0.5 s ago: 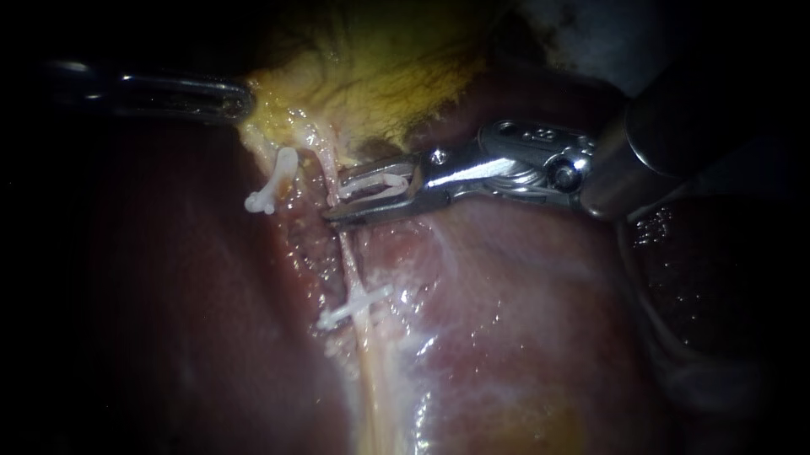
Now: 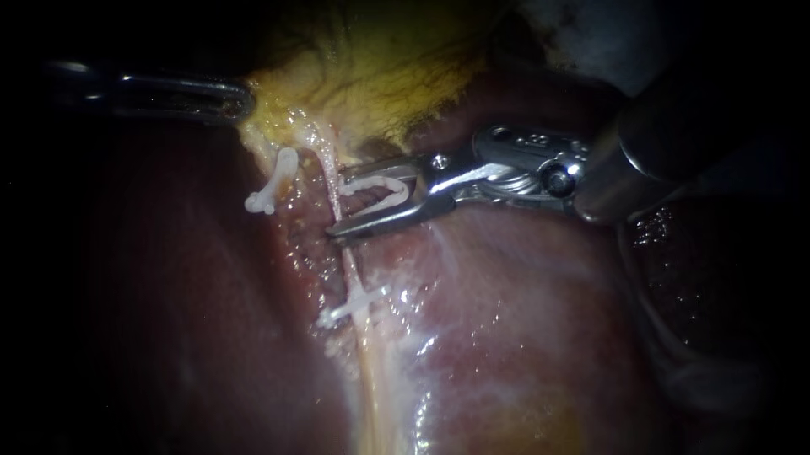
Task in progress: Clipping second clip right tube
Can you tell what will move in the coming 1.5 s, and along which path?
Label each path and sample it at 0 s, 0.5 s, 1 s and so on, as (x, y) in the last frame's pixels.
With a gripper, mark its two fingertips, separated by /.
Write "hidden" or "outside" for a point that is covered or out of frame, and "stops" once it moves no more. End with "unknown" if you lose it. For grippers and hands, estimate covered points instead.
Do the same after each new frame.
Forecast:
white plastic surgical clip: (372, 202) (354, 216) (340, 248) (337, 274)
right gripper: (340, 177)/(328, 233) (315, 200)/(312, 244) (298, 235)/(303, 278) (292, 262)/(305, 307)

